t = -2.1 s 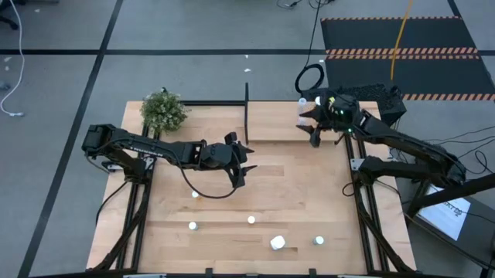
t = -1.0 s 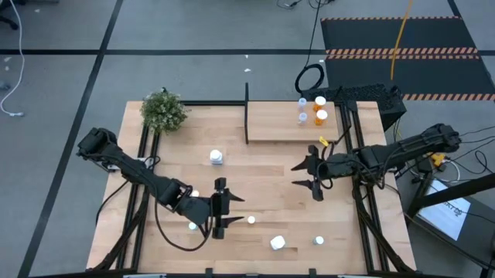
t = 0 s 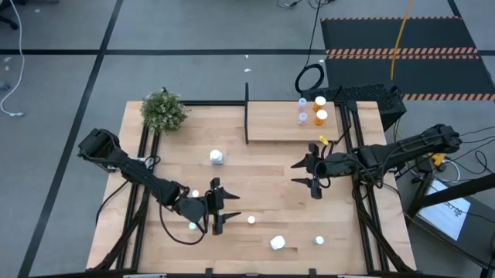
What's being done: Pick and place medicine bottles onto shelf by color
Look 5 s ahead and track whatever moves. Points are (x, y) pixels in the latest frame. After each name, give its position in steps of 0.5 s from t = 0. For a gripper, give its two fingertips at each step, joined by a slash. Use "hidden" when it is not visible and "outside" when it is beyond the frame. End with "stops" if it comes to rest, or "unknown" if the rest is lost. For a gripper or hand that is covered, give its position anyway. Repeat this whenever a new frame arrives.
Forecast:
robot's right gripper: (292, 179)/(292, 167) (291, 180)/(291, 168) (291, 180)/(291, 168) (291, 180)/(291, 169) (296, 207)/(294, 195) (310, 241)/(308, 228) (320, 245)/(320, 233) stops

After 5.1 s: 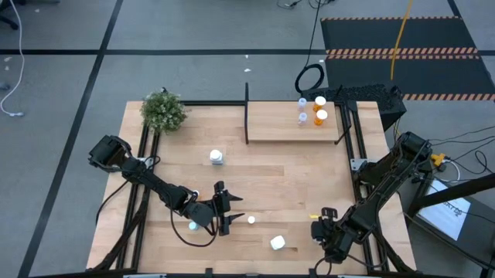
teal bottle with white cap: (318, 241) (318, 241) (316, 238) (309, 217) (299, 173) (289, 129) (286, 112) (286, 100) stops
robot's left gripper: (243, 200)/(245, 213) (243, 200)/(245, 213) (243, 200)/(245, 213) (244, 198)/(245, 212) (244, 198)/(245, 212) (246, 188)/(248, 201) (245, 178)/(249, 190) (246, 172)/(249, 185) stops
robot's right gripper: (320, 245)/(320, 236) (319, 246)/(319, 238) (320, 244)/(319, 238) (307, 228)/(306, 221) (290, 183)/(290, 177) (287, 133)/(289, 128) (287, 108)/(289, 103) (283, 99)/(285, 95) (288, 104)/(290, 100) stops

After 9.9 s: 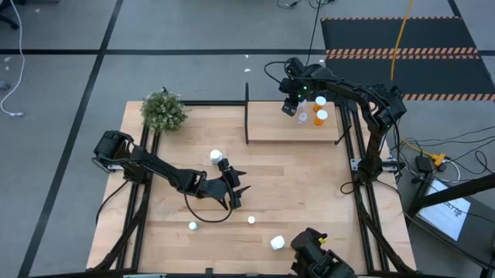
robot's left gripper: (246, 173)/(250, 185) (246, 173)/(250, 186) (246, 173)/(250, 186) (246, 174)/(250, 186) (238, 180)/(241, 193) (216, 212)/(214, 227) (195, 226)/(194, 240) (190, 216)/(193, 233) (191, 220)/(194, 232) (194, 222)/(197, 232) (197, 219)/(199, 226)
robot's right gripper: (286, 106)/(288, 102) (285, 106)/(288, 102) (285, 107)/(290, 100) (289, 104)/(295, 96) (295, 130)/(300, 120) (296, 167)/(299, 156) (295, 170)/(297, 159) (292, 169)/(294, 158) stops

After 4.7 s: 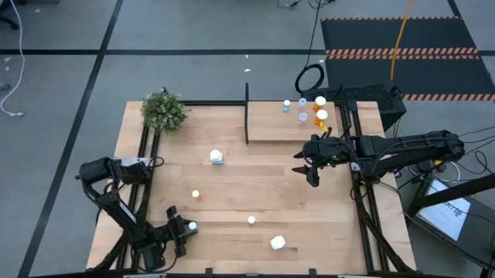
teal bottle with white cap: (193, 226) (196, 221) (207, 217) (221, 204) (226, 194) (227, 193) (227, 193) stops
robot's left gripper: (195, 221)/(198, 230) (199, 218)/(200, 222) (208, 212)/(210, 218) (222, 200)/(224, 206) (226, 191)/(227, 196) (229, 191)/(231, 196) stops
robot's right gripper: (292, 169)/(294, 157) (286, 164)/(290, 153) (260, 176)/(262, 165) (242, 199)/(242, 186) (237, 197)/(237, 184) (232, 200)/(232, 187) (230, 199)/(230, 186) (230, 197)/(230, 187) stops

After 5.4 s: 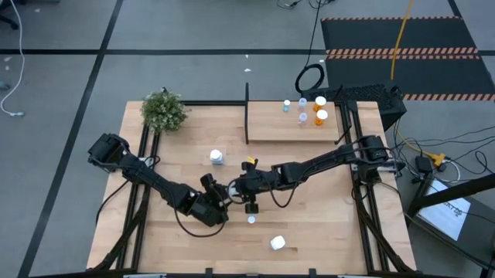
teal bottle with white cap: (231, 191) (257, 159) (283, 128) (288, 119) (289, 118) (291, 118) (289, 120) stops
robot's left gripper: (228, 187)/(233, 199) (227, 190)/(232, 204) (233, 194)/(237, 206) stops
robot's right gripper: (233, 194)/(233, 188) (255, 171)/(256, 164) (279, 131)/(282, 126) (285, 120)/(288, 116) (286, 118)/(290, 114) (287, 119)/(291, 115) (286, 120)/(290, 117) (285, 120)/(288, 117) stops

